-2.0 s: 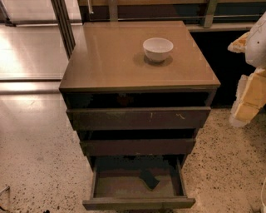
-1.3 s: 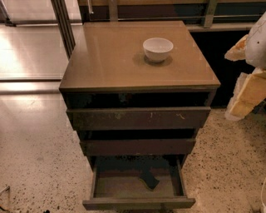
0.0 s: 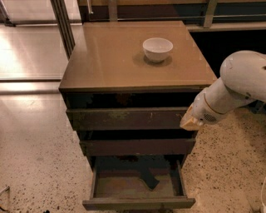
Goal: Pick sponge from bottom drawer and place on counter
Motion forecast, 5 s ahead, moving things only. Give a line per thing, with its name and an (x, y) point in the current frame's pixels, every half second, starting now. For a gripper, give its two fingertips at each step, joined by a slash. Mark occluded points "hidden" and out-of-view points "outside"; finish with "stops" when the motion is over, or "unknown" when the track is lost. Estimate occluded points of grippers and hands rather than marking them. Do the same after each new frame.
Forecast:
robot gripper: (182, 127)/(184, 119) (179, 133)/(181, 125) (172, 151)/(175, 144) (166, 162)/(168, 155) (162, 171)/(165, 164) (159, 180)/(163, 170) (156, 188)/(161, 177) (155, 191)/(160, 179) (153, 194)/(158, 182) (153, 194)/(157, 183) (154, 190)/(155, 182)

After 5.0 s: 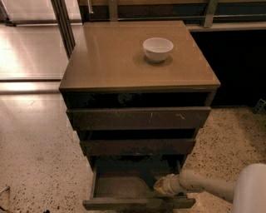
green and yellow sponge: (149, 180) (149, 180) (149, 180) (149, 180) (149, 180) (149, 180) (149, 179) (147, 178) (146, 179) (145, 180) (142, 178)
robot gripper: (154, 190)/(155, 182) (150, 190)/(153, 178) (147, 194)/(154, 171) (147, 193)/(154, 171) (146, 191)/(155, 171) (145, 190)/(155, 171) (145, 188)/(154, 171) (146, 186)/(152, 174) (145, 187)/(150, 174) (144, 188)/(149, 174) (142, 186)/(146, 171)

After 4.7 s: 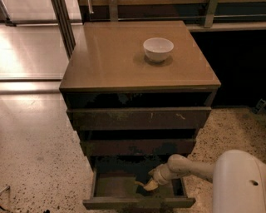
green and yellow sponge: (145, 180) (141, 177) (137, 174) (131, 173) (129, 176) (130, 175) (129, 165) (127, 150) (126, 138) (126, 128) (126, 117)
robot gripper: (144, 188)/(149, 173) (141, 186)/(145, 170) (137, 183)/(142, 167) (131, 183)/(136, 165) (129, 188)/(134, 168) (131, 186)/(135, 166) (131, 177)/(136, 156) (128, 164)/(134, 142) (127, 151)/(133, 129) (128, 140)/(134, 119) (128, 129)/(135, 108)

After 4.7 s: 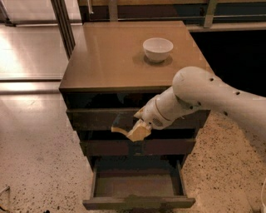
green and yellow sponge: (126, 124) (127, 113) (127, 102) (127, 94) (127, 91) (126, 79) (124, 71) (120, 65) (119, 64) stops
robot gripper: (128, 137)/(134, 116) (128, 125)/(135, 105) (129, 114)/(135, 94) (129, 106)/(135, 86) (130, 103)/(136, 83) (128, 90)/(134, 73) (125, 81)/(131, 66) (122, 75)/(128, 60) (120, 74)/(126, 59) stops

